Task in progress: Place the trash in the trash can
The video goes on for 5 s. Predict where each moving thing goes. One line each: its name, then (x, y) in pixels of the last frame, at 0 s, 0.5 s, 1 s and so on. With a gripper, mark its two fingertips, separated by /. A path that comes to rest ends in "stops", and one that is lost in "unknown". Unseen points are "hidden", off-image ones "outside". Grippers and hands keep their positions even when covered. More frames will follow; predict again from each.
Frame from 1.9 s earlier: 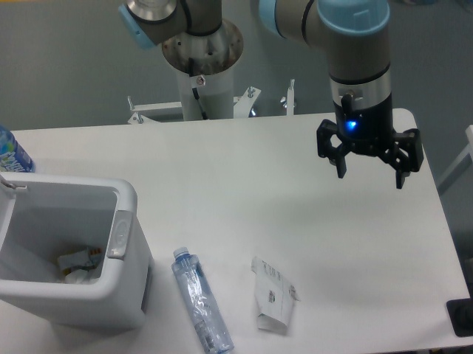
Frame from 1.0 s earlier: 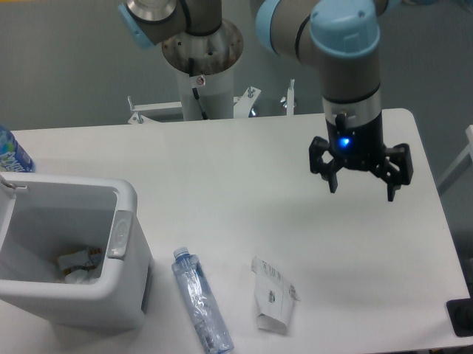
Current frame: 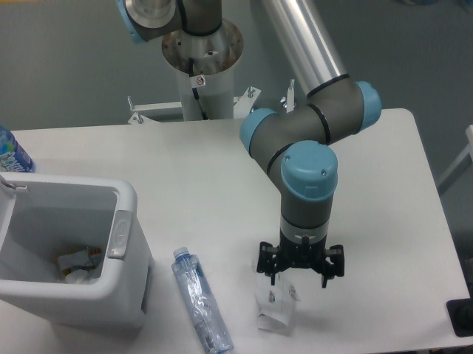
white plastic wrapper: (274, 295) (274, 295) (274, 295) (278, 299) (276, 303) (293, 298) (286, 290) (208, 281) (130, 272) (86, 266) (86, 265)
gripper: (322, 283)/(275, 282) (293, 303)/(248, 299) (287, 304)/(244, 299) (284, 305)/(257, 304) (276, 303)/(276, 303) (309, 287)/(309, 287) (309, 274)/(309, 274) (142, 231)/(142, 231) (61, 207)/(59, 207) (97, 213)/(32, 187) (189, 248)/(122, 236)

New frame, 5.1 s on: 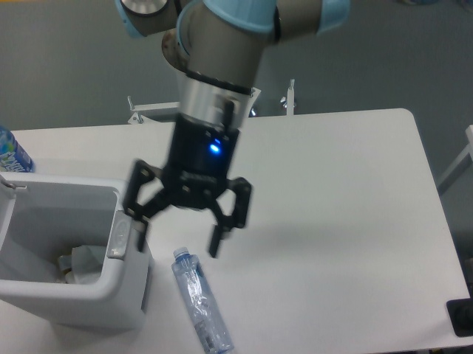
gripper: (204, 252)/(138, 244) (277, 290)/(220, 294) (285, 325)/(236, 331) (265, 343)/(218, 349) (249, 347)/(204, 353) (245, 347)/outside (239, 344)/(197, 352) (238, 343)/(200, 351) (234, 341)/(200, 347) stops

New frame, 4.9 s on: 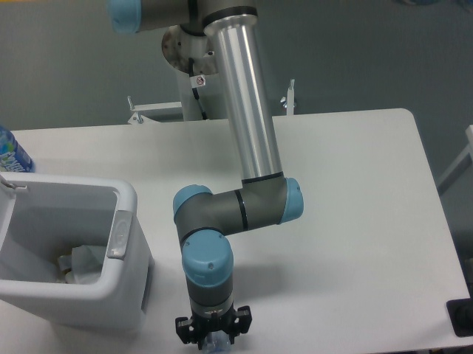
clear plastic bottle: (209, 305) (210, 305) (210, 305) (216, 306) (252, 312) (287, 306) (236, 288) (104, 276) (43, 269) (68, 267) (70, 267)
gripper: (231, 340)/(202, 345) (232, 340)/(202, 344) (231, 340)/(203, 343) (231, 340)/(203, 344) (276, 351)/outside (333, 342)/(290, 353) (275, 312)/(222, 320) (120, 305)/(62, 306) (34, 298)/outside (72, 282)/outside (188, 283)/(106, 285)

